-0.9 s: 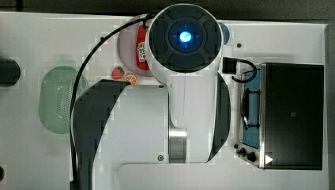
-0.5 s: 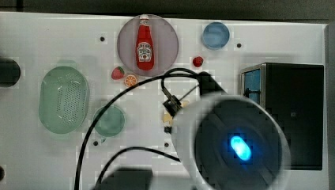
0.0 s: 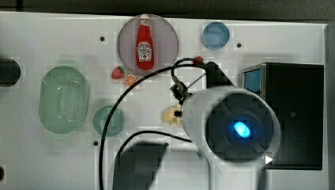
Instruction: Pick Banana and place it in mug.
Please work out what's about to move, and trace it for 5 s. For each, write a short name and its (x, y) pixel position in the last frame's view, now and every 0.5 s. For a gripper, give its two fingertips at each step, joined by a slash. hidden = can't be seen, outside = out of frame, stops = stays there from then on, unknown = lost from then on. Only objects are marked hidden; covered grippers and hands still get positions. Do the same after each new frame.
yellow peeled banana: (175, 115) (175, 115) (175, 115) hidden hidden hidden (137, 107) (110, 113) (91, 117) hidden hidden
gripper: (204, 124)/(182, 97) (184, 131)/(166, 114) (183, 124)/(166, 111) (181, 120)/(168, 112) (180, 116)/(172, 111) (185, 119)/(174, 113) (170, 115)/(159, 108) (115, 128)/(105, 121) (96, 128)/(87, 121) (112, 131)/(101, 120) (113, 129)/(97, 112)

